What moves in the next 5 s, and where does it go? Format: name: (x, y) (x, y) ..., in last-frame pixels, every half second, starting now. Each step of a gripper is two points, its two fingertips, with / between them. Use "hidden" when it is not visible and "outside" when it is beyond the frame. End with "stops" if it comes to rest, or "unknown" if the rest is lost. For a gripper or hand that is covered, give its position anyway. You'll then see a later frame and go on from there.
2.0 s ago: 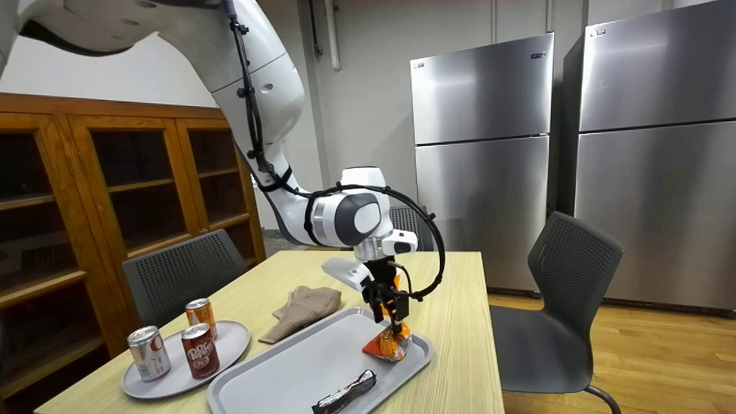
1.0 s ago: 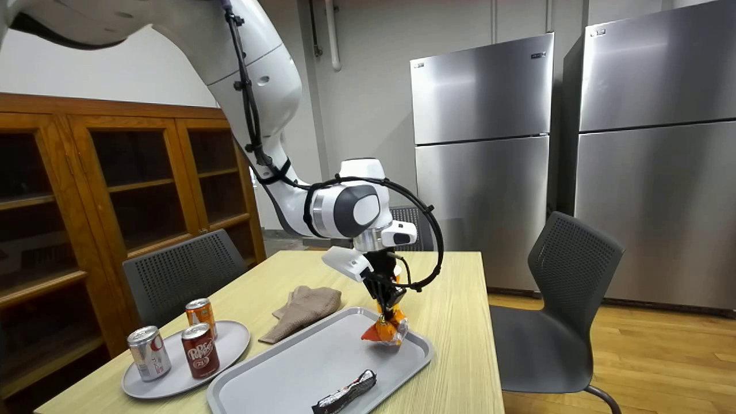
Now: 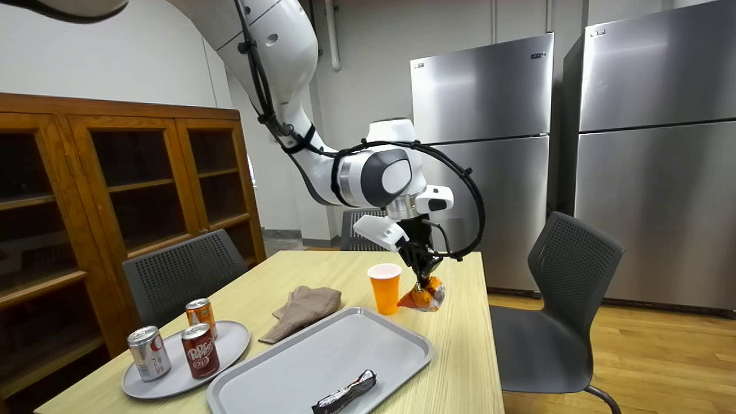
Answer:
orange snack bag: (423, 294) (441, 315) (453, 338) (455, 346) stops
gripper: (425, 286)/(425, 285) (445, 306)/(444, 306) (460, 328)/(457, 326) (473, 328)/(451, 318) (474, 311)/(443, 297) (443, 299)/(412, 286) (394, 312)/(364, 297) (359, 339)/(330, 322) (343, 373)/(319, 349) (332, 397)/(317, 366) (344, 403)/(328, 371)

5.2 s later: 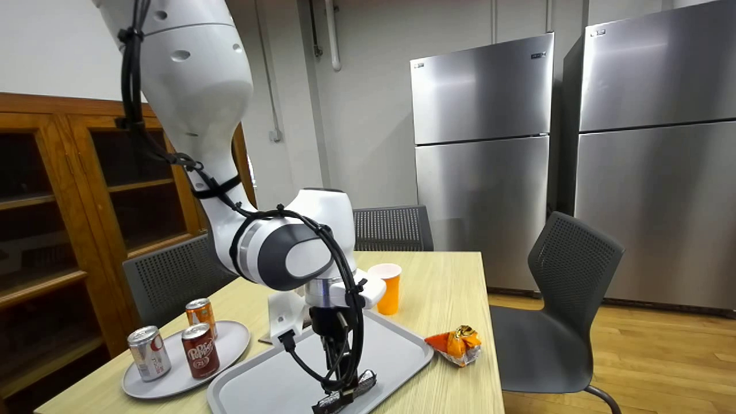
dark wrapped candy bar: (345, 393) (345, 393) (345, 393) (342, 392) (340, 390) (341, 365) (356, 349) (379, 356) (404, 380) (422, 403) (434, 410)
gripper: (348, 401)/(332, 370) (356, 393)/(338, 365) (360, 396)/(342, 369) (354, 398)/(341, 380) (346, 395)/(341, 387) (347, 367)/(343, 361) (360, 342)/(356, 337) (393, 356)/(388, 350) (413, 387)/(408, 381) outside/(424, 407) outside/(425, 393)

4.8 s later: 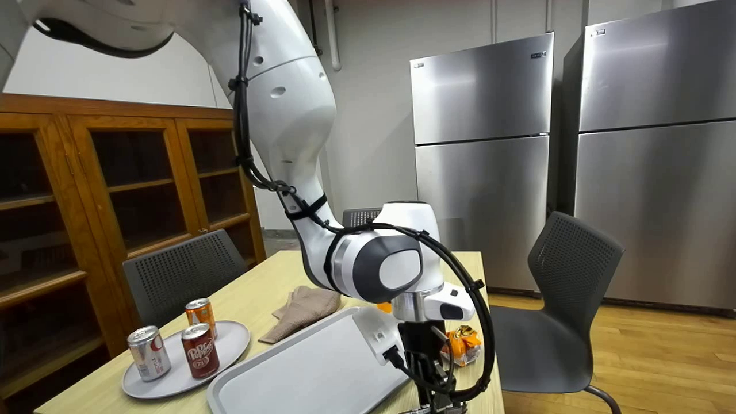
gripper: outside/(426, 406) (444, 390)/(417, 363) (422, 341)/(393, 321) (374, 316)/(344, 301) (320, 297)/(288, 287) (260, 287)/(226, 281) (214, 288)/(176, 285) (194, 304)/(156, 301) (198, 316)/(161, 315) (209, 322)/(175, 321) (214, 331)/(182, 329)

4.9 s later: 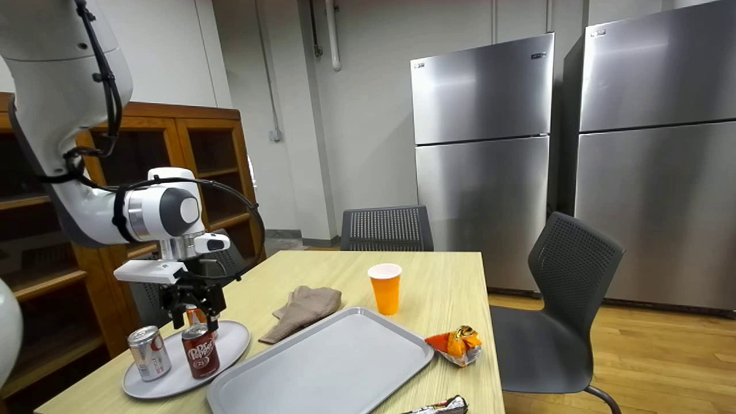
maroon Dr Pepper can: (200, 351) (200, 351) (200, 351) (207, 347) (227, 335) (247, 323) (275, 318) (316, 324) (347, 331) (367, 340) (382, 346)
gripper: (214, 328)/(181, 326) (213, 338)/(182, 335) (214, 341)/(187, 337) (210, 342)/(190, 339) (212, 321)/(192, 319) (242, 310)/(222, 306) (284, 312)/(266, 306) (325, 317)/(306, 310) (365, 329)/(345, 320) (385, 342)/(365, 331) (391, 343)/(371, 332)

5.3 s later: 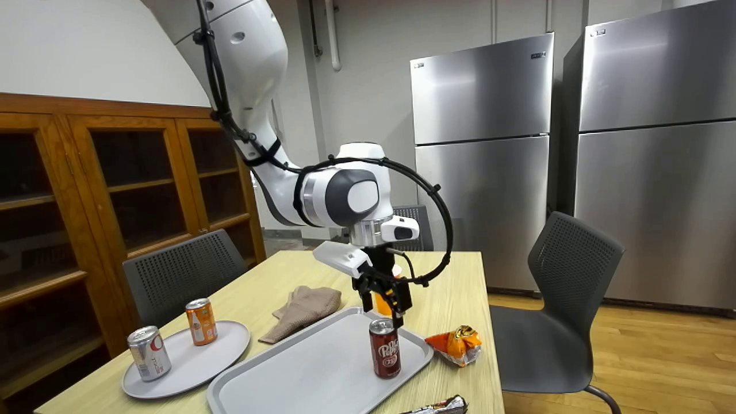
gripper: (399, 327)/(369, 313) (382, 289)/(351, 278) (334, 277)/(304, 269) (280, 271)/(248, 267) (231, 273)/(194, 274) (200, 281)/(160, 283) (199, 289)/(161, 293) (204, 296)/(168, 300) (214, 300)/(180, 304) (217, 301)/(184, 305) (219, 304)/(186, 308)

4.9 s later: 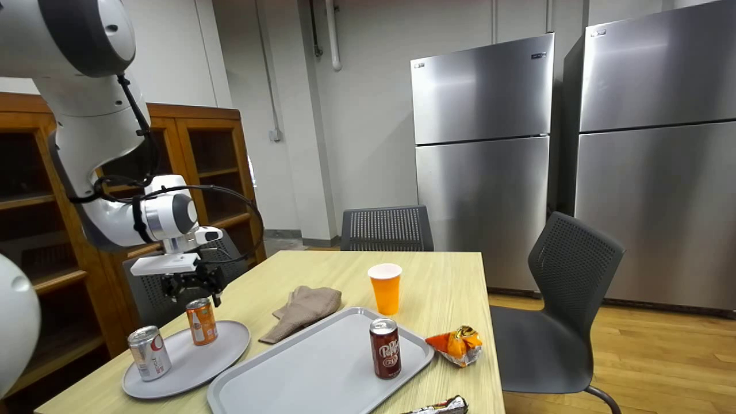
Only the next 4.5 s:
orange soda can: (201, 322) (201, 322) (203, 317) (206, 306) (212, 295) (226, 290) (244, 297) (266, 312) (286, 325) (301, 332)
gripper: (218, 303)/(186, 307) (219, 305)/(186, 310) (217, 309)/(188, 313) (214, 306)/(192, 309) (223, 284)/(202, 286) (236, 279)/(215, 281) (255, 285)/(233, 286) (277, 302)/(255, 301) (299, 316)/(278, 313) (312, 325)/(291, 320)

